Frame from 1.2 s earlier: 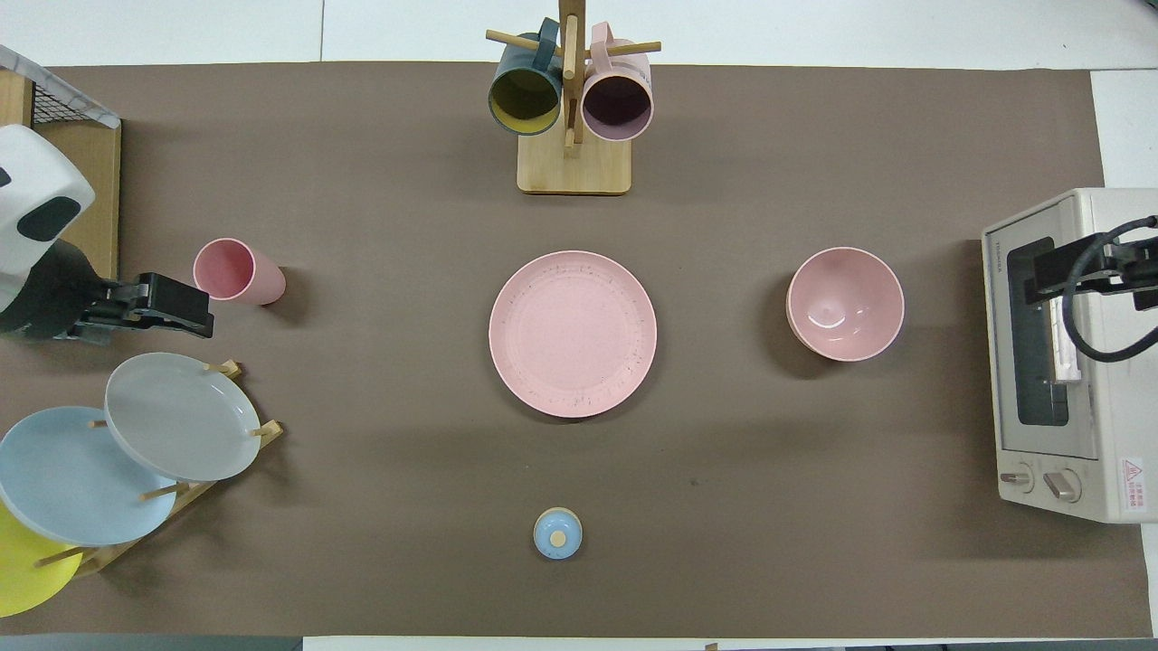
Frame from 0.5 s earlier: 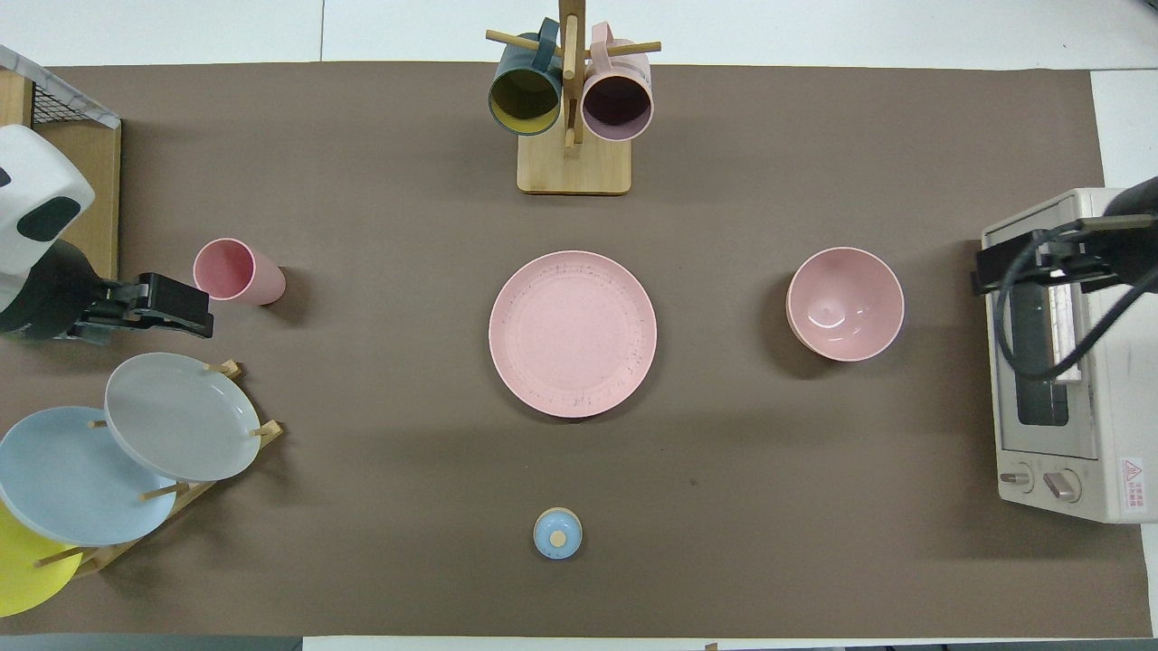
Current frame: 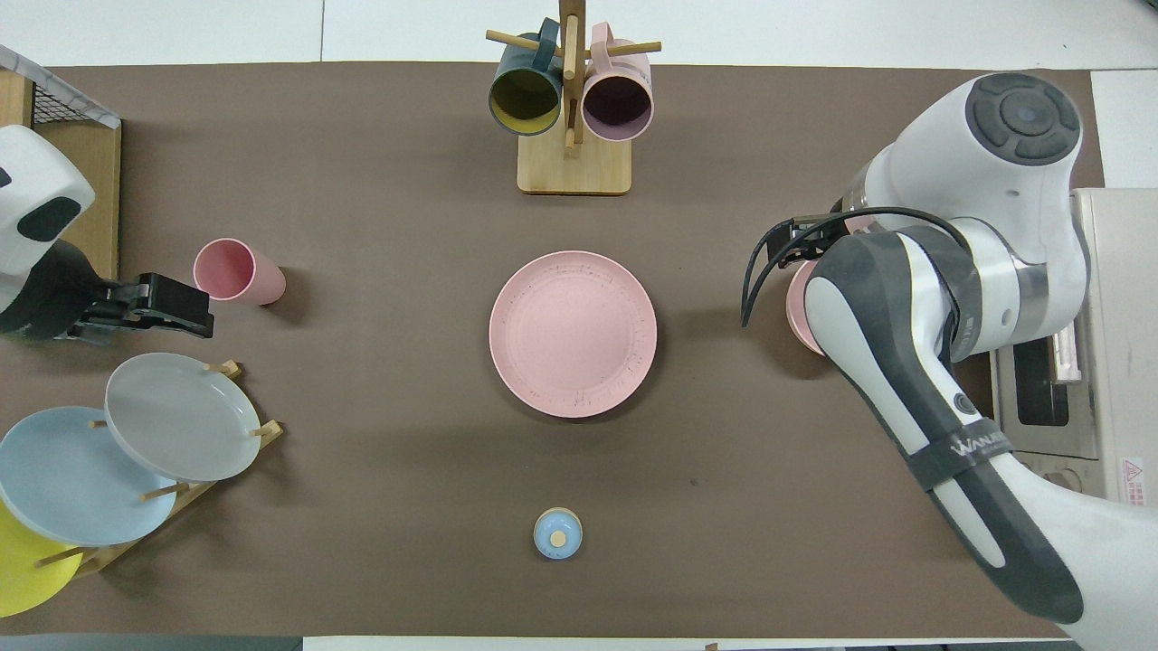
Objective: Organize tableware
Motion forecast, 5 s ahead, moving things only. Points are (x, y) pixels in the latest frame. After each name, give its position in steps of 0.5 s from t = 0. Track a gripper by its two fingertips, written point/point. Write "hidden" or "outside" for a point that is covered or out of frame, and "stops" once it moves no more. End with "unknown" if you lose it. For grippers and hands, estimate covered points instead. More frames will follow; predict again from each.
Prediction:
pink bowl: (845, 304) (845, 304) hidden hidden hidden (595, 312) (573, 322) hidden hidden (563, 329) (563, 329)
pink cup: (239, 271) (239, 271) (239, 271) (239, 271) (239, 271) (239, 271) (239, 271) (239, 271) (237, 271) (239, 261) (288, 249)
robot's left gripper: (201, 323)/(104, 330) (201, 323)/(104, 330) (201, 323)/(103, 330) (198, 324)/(100, 331) (179, 306)/(81, 317) (205, 258)/(121, 272) (278, 247)/(210, 259) (287, 250)/(221, 264) (276, 261)/(245, 267) (251, 256)/(248, 257) (375, 229)/(371, 230)
robot's right gripper: (855, 257)/(782, 260) (830, 289)/(767, 292) (791, 315)/(768, 317) (774, 320)/(771, 320) (636, 312)/(633, 312) (537, 306)/(534, 306) (515, 333)/(513, 333) (515, 329)/(511, 328) (611, 274)/(553, 266) (838, 255)/(753, 250) (1053, 275)/(951, 280)

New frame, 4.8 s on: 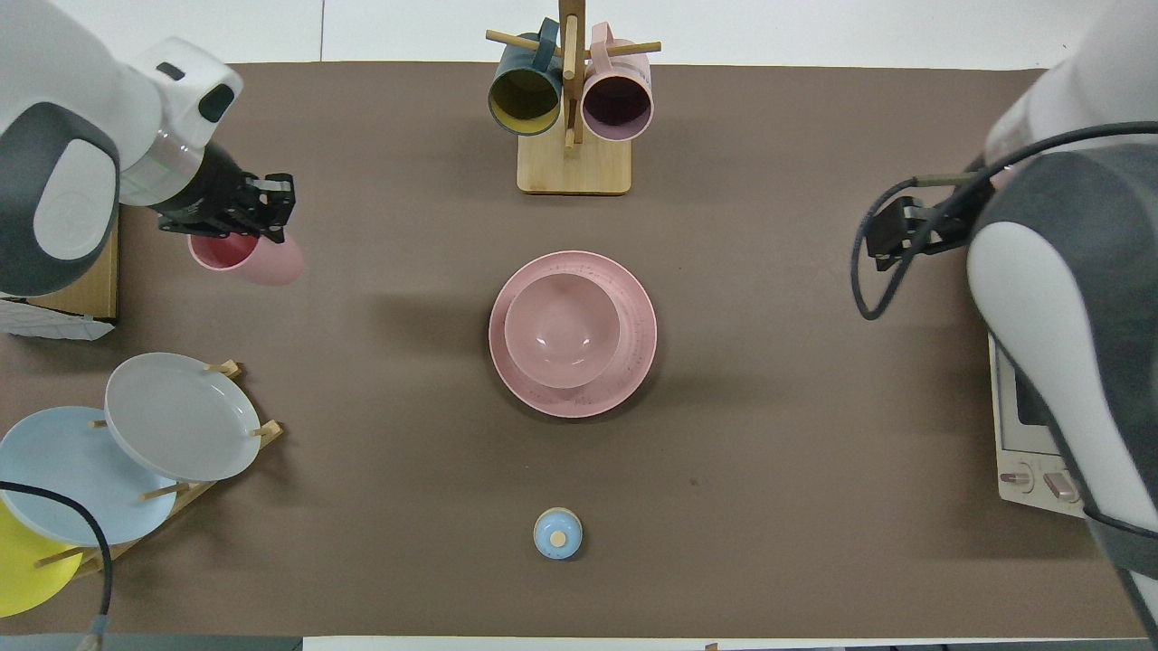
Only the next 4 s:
pink cup: (244, 248) (361, 253) (543, 297) hidden (561, 318) stops
robot's left gripper: (272, 231)/(268, 232) (531, 266)/(527, 267) (568, 280)/(565, 281) (573, 292)/(571, 293) (580, 296)/(575, 299) (585, 274)/(525, 303) (342, 233)/(250, 264) (158, 299)/(55, 311) (177, 315)/(76, 330)
robot's right gripper: (977, 259)/(879, 261) (1074, 297)/(973, 301) (1081, 317)/(982, 319) (1099, 313)/(999, 312) stops

